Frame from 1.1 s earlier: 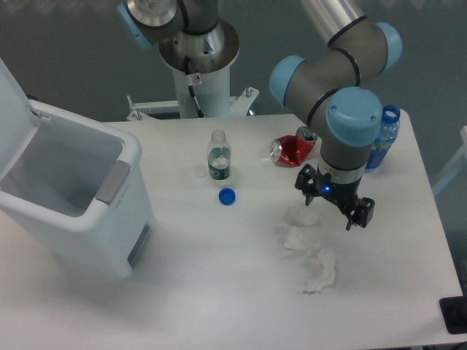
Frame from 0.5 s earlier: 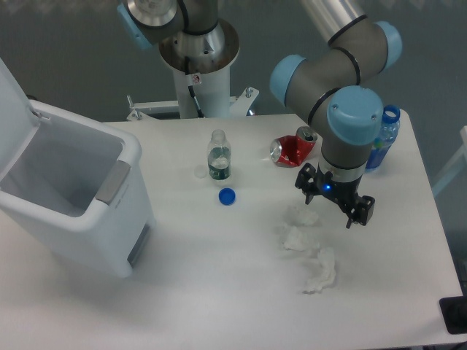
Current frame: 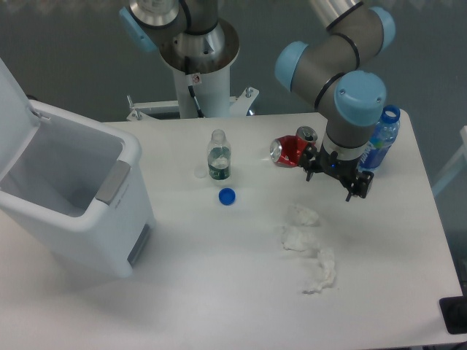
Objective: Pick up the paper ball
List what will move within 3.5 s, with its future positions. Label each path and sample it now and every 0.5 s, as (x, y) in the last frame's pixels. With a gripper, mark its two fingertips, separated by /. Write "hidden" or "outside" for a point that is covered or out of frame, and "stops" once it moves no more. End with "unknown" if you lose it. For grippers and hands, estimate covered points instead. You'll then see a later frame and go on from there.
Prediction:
crumpled white paper ball: (304, 216) (304, 216) (304, 216) (304, 216) (302, 218) (301, 220) (306, 220) (317, 217)
gripper: (348, 195)/(312, 177) (330, 190)/(296, 173) (321, 197)/(287, 185) (323, 206)/(287, 198) (315, 208)/(293, 203) (309, 208)/(304, 207) (313, 208)/(313, 208) (325, 202)/(325, 202)

